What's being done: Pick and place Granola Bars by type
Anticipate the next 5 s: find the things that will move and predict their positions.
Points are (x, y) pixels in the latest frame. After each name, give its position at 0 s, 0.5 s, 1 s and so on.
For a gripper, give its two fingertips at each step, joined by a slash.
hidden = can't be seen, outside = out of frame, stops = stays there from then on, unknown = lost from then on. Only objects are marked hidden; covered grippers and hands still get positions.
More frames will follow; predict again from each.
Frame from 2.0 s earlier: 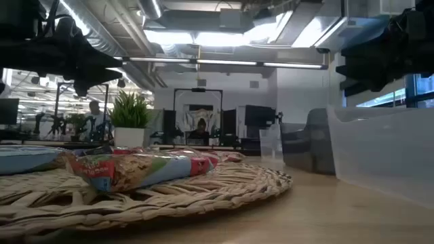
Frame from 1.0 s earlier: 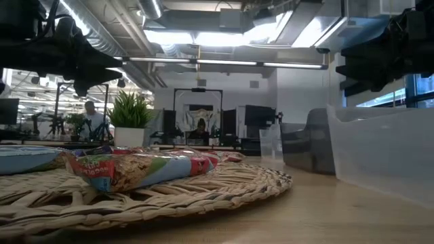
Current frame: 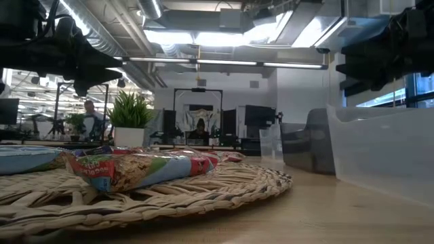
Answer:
red-wrapped granola bar: (227, 157) (227, 157) (227, 157) (227, 157) (227, 157) (227, 157) (227, 157) (230, 156) (239, 129) (251, 95) (264, 108)
robot's right gripper: (340, 53)/(335, 69) (339, 49)/(335, 68) outside/(337, 14) (252, 17)/(264, 31) (214, 97)/(229, 101) (215, 141)/(231, 142) (218, 155)/(232, 155) (222, 158)/(229, 158) (223, 150)/(227, 150) (258, 87)/(261, 87) (280, 108)/(283, 107)

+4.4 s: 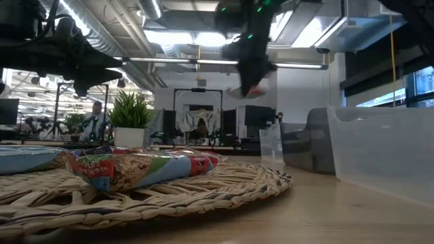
red-wrapped granola bar: (248, 92) (261, 105) (274, 118) (282, 131) (281, 147) (281, 151) stops
robot's right gripper: (246, 94)/(249, 94) (280, 99)/(283, 98) (280, 127)/(283, 127) (280, 128)/(283, 127) (280, 128)/(284, 127) (256, 107)/(263, 108) (211, 72)/(214, 74) (198, 83)/(203, 86) (192, 117)/(199, 118) (188, 133)/(198, 135) (190, 149)/(200, 149)

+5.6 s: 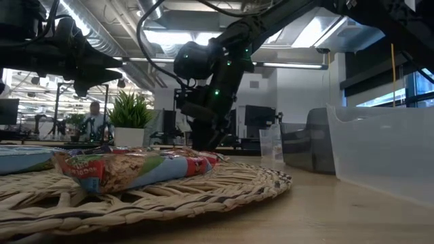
orange-wrapped granola bar: (203, 156) (207, 156) (222, 102) (269, 114) (317, 125) (317, 145) (317, 161) stops
robot's left gripper: (122, 75)/(122, 66) (122, 75)/(122, 66) (122, 75)/(122, 66) (122, 74)/(122, 65) (122, 74)/(122, 65) (122, 74)/(122, 65) (122, 74)/(122, 64) (130, 47)/(128, 35) (161, 51)/(162, 42) (151, 87)/(162, 85) (133, 107)/(148, 106)
robot's right gripper: (196, 161)/(203, 160) (203, 157)/(206, 157) (225, 102)/(228, 104) (298, 77)/(302, 77) (318, 126)/(325, 125) (316, 128)/(323, 127) (318, 113)/(333, 109) (298, 61)/(308, 68) (329, 47)/(333, 56) (337, 45)/(337, 52) (337, 45)/(336, 52)

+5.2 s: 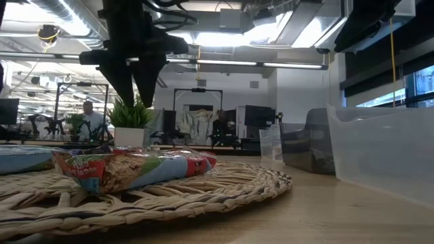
robot's left gripper: (132, 107)/(148, 106) (128, 108)/(145, 107) (122, 110)/(146, 111) (101, 138)/(124, 141) (103, 159)/(122, 160) (112, 154)/(124, 154) (200, 55)/(206, 49) outside outside stops
robot's right gripper: (337, 45)/(336, 52) (337, 45)/(336, 52) (337, 45)/(336, 52) (336, 46)/(335, 52) (335, 47)/(335, 54) (335, 47)/(335, 54) (319, 8)/(313, 22) outside outside outside outside

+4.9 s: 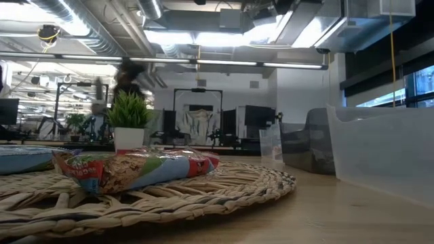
blue Chewy granola bar: hidden hidden (324, 14) (345, 24) (381, 40) (390, 98) (395, 108) (395, 108) (409, 160) (412, 170) (412, 170)
robot's left gripper: outside outside outside outside outside (176, 48)/(185, 36) (173, 83)/(186, 76) (172, 105)/(186, 98) (171, 106)/(187, 97) (152, 116)/(175, 109) (143, 132)/(169, 124)
robot's right gripper: outside outside outside/(273, 1) outside/(420, 59) outside outside outside outside outside outside (391, 25)/(376, 50)

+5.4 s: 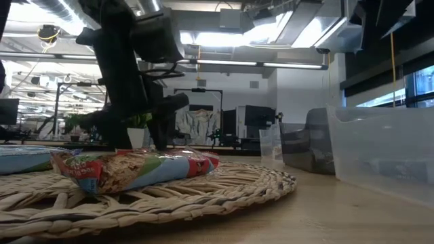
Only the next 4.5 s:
red-wrapped granola bar: (138, 155) (140, 155) (153, 137) (172, 69) hidden hidden hidden hidden hidden hidden
red and blue chocolate chip granola bar: (135, 172) (132, 172) (121, 174) stops
robot's left gripper: (134, 160)/(163, 157) (135, 162)/(158, 159) (157, 148)/(166, 146) (200, 47)/(206, 41) outside outside outside outside outside outside
robot's right gripper: (381, 30)/(365, 50) (380, 33)/(360, 51) (366, 39)/(349, 54) outside/(303, 8) outside outside outside outside outside outside

